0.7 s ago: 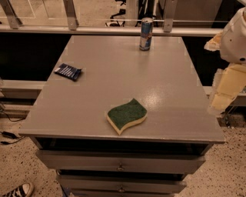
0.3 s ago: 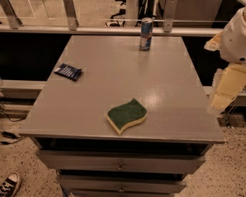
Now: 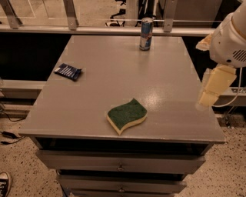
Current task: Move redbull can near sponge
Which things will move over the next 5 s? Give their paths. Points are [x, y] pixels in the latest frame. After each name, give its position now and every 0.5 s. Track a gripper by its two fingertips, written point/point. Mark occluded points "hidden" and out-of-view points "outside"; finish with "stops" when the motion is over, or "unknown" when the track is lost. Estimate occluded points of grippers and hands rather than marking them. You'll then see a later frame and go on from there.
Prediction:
Red Bull can: [146, 34] [146, 34] [146, 34] [146, 34] [146, 34] [146, 34] [146, 34] [146, 33] [146, 33] [152, 30] [152, 27]
robot gripper with yellow fingers: [201, 107]/[197, 47] [176, 86]/[181, 38] [166, 71]/[176, 30] [161, 58]/[177, 23] [160, 55]/[176, 21] [146, 51]/[165, 22] [141, 46]/[157, 24] [139, 42]/[151, 26] [137, 38]/[145, 29] [145, 34]/[151, 27] [145, 31]/[151, 25]

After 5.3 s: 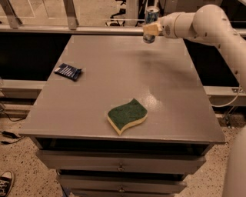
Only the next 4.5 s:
Red Bull can: [151, 25] [146, 31] [145, 44] [151, 60] [156, 70] [154, 79] [152, 83] [149, 85] stops
robot gripper with yellow fingers: [143, 29]/[150, 22] [138, 36]/[145, 28] [137, 50]/[145, 39] [143, 67]/[151, 55] [147, 78]/[155, 65] [145, 87]/[154, 73] [143, 91]/[152, 77] [141, 92]/[150, 77] [141, 93]/[150, 78] [152, 106]/[166, 68]

